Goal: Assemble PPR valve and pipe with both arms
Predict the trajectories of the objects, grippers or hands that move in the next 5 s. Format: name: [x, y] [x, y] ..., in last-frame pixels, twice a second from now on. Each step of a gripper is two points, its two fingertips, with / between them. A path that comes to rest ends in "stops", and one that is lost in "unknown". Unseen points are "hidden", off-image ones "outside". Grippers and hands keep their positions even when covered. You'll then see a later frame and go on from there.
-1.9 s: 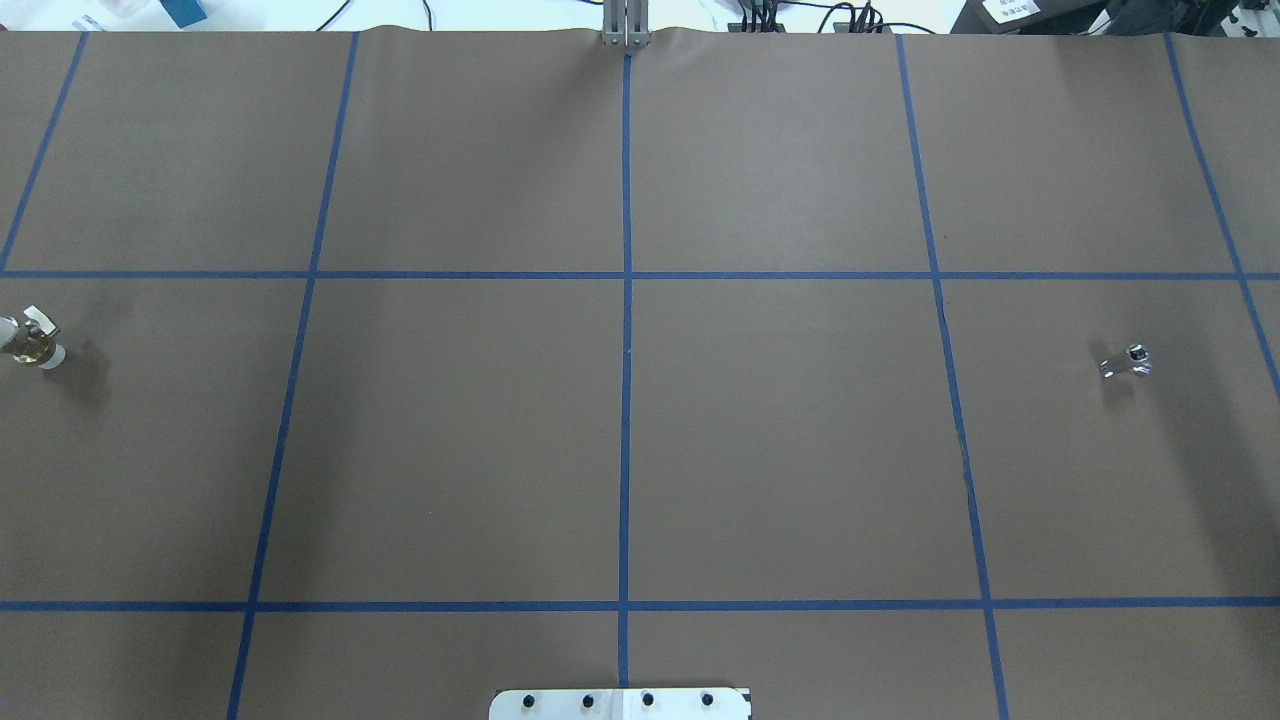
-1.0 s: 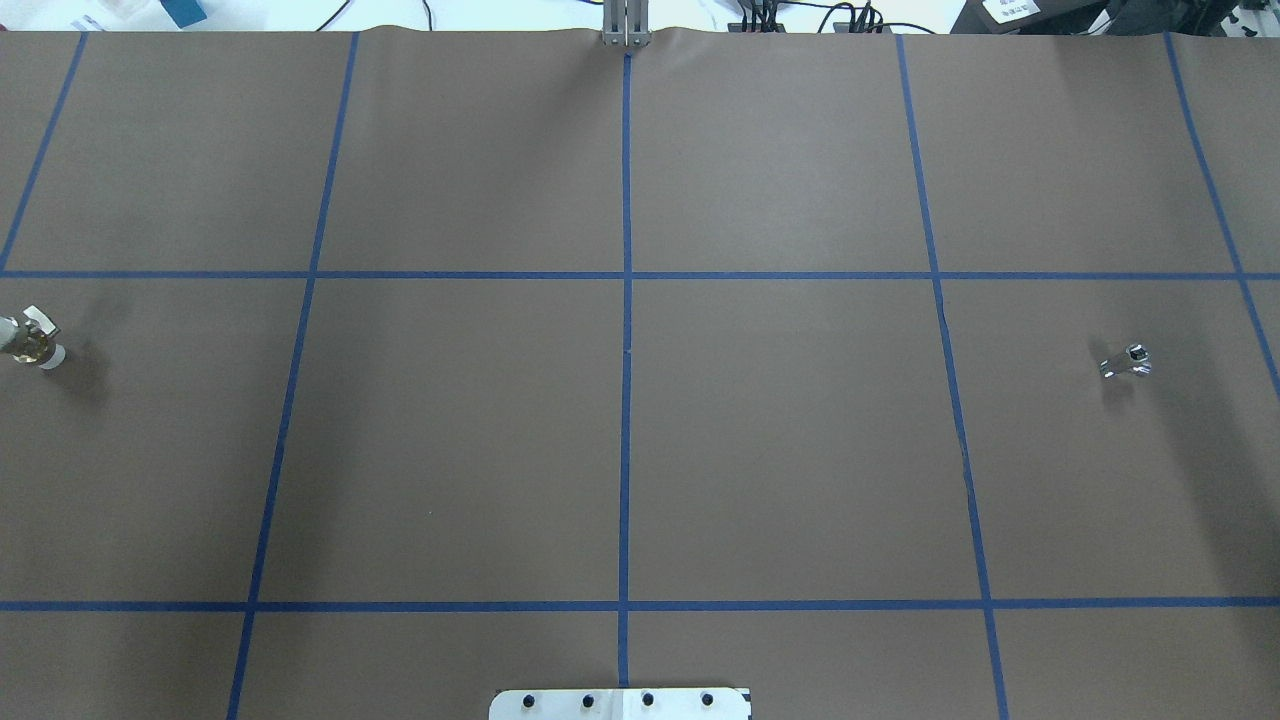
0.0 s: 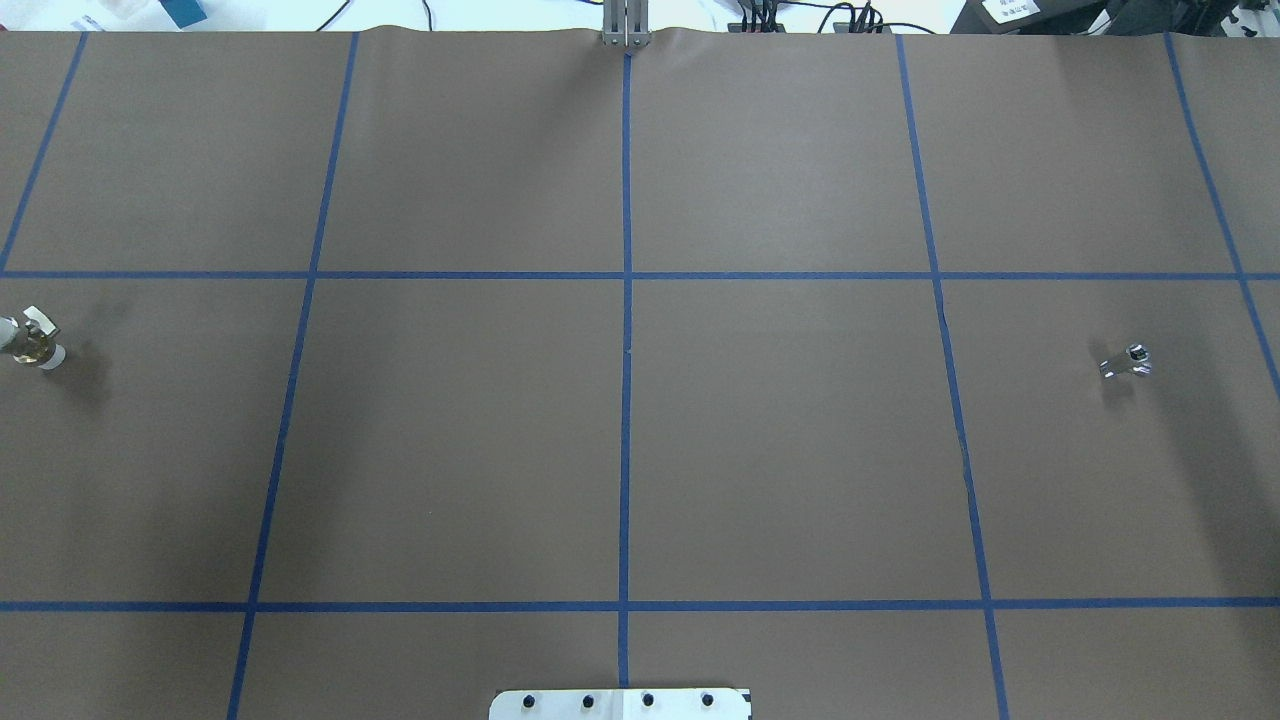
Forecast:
white and brass PPR valve: [28, 340] [28, 340] [28, 340] [28, 340] [28, 340] [28, 340] [53, 322] [98, 291] [288, 278] [478, 307] [583, 317]
robot's left gripper: outside outside outside/[15, 336] outside/[23, 331] outside/[16, 336] outside/[15, 336] outside/[15, 326] [53, 280]/[81, 283] [264, 263]/[294, 261] [462, 303]/[493, 300] [576, 311]/[607, 308]

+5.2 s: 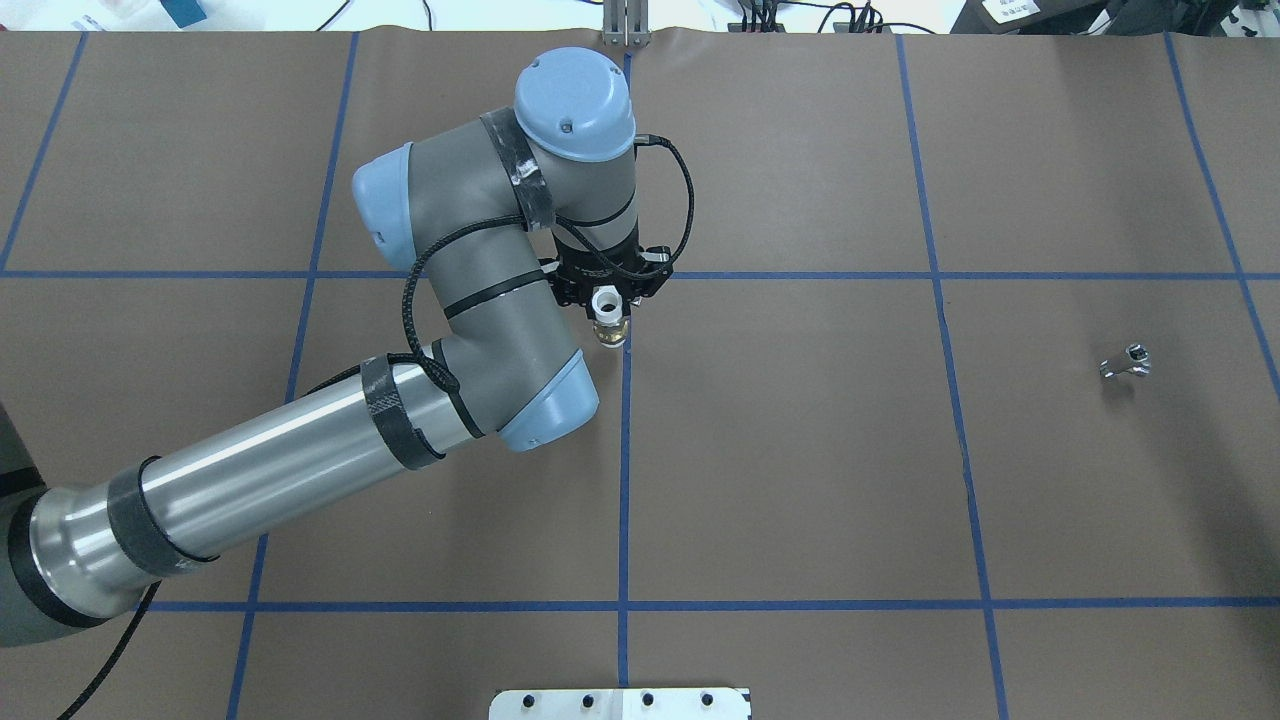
robot's left gripper: [592, 311]/[622, 308] [603, 315]/[633, 312] [612, 320]/[642, 318] [612, 320]/[641, 318] [610, 321]/[639, 319] [596, 319]/[651, 316] [587, 306]/[653, 301] [473, 306]/[544, 304] [408, 314]/[480, 313] [400, 312]/[472, 311] [394, 313]/[466, 313]
robot's right gripper: outside outside outside outside outside outside outside [1270, 340]/outside [1192, 344]/[1263, 341] [1138, 360]/[1206, 356] [1096, 367]/[1155, 361]

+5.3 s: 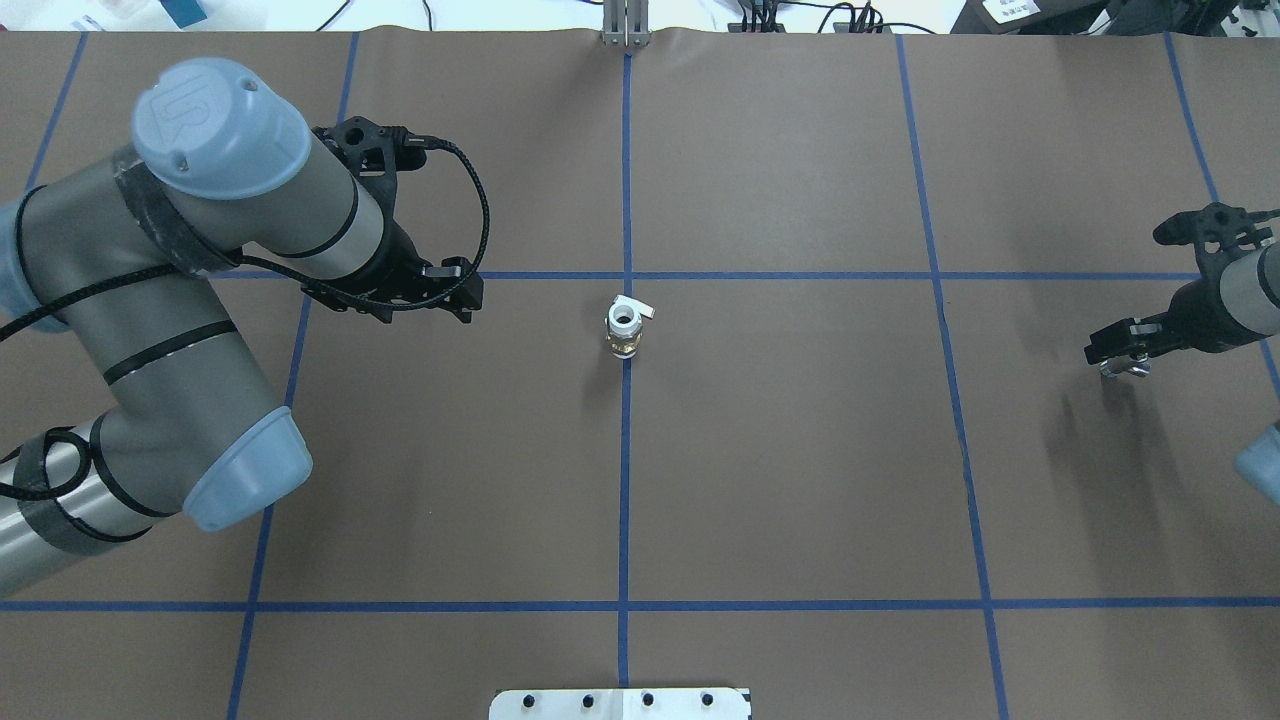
small chrome pipe fitting: [1128, 362] [1128, 362] [1128, 362] [1128, 362] [1128, 362] [1122, 348] [1063, 294] [865, 264] [705, 291] [664, 301] [631, 307]
robot's left gripper: [393, 313]/[465, 313] [393, 314]/[465, 315] [391, 314]/[464, 314] [391, 315]/[464, 315] [390, 314]/[463, 314] [389, 314]/[463, 314] [369, 303]/[443, 305] [236, 290]/[310, 303] [117, 279]/[193, 300] [65, 261]/[147, 289] [61, 258]/[143, 287]
robot's right gripper: [1087, 363]/[1144, 356] [1100, 370]/[1155, 362] [1101, 369]/[1144, 362] [1102, 367]/[1143, 361] [1108, 367]/[1143, 362] [1120, 363]/[1139, 360] [1073, 293]/[1094, 292] [833, 258]/[855, 262] [664, 300]/[688, 304] [619, 306]/[643, 311] [617, 306]/[640, 310]

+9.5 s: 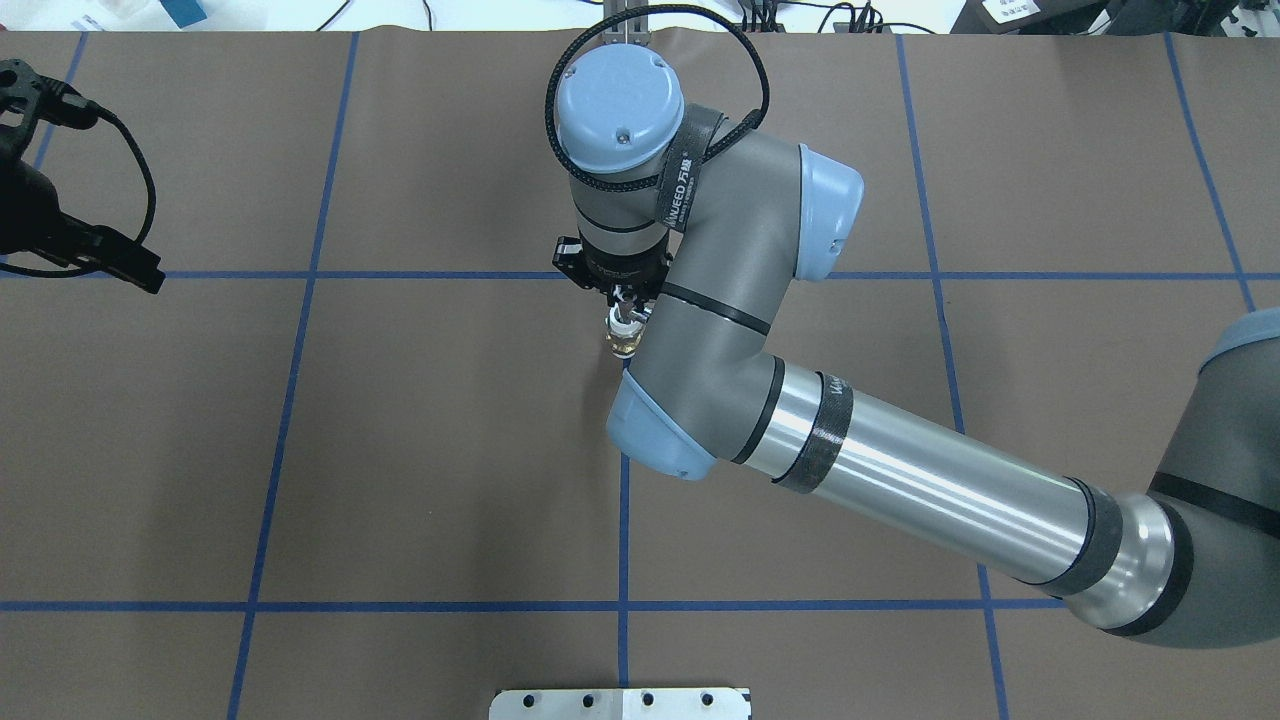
robot's left gripper: [72, 258]/[155, 283] [73, 259]/[156, 284] [73, 259]/[156, 284] [74, 260]/[157, 285] [75, 260]/[157, 285] [75, 260]/[157, 285] [75, 261]/[159, 284] [70, 258]/[154, 282] outside/[61, 268] outside outside
robot's right gripper: [615, 305]/[638, 309] [612, 305]/[635, 310] [613, 306]/[636, 310] [612, 306]/[635, 310] [612, 308]/[635, 312] [611, 308]/[634, 312] [600, 305]/[648, 314] [595, 284]/[675, 300] [770, 283]/[856, 294] [994, 291]/[1078, 290] [1241, 301]/outside

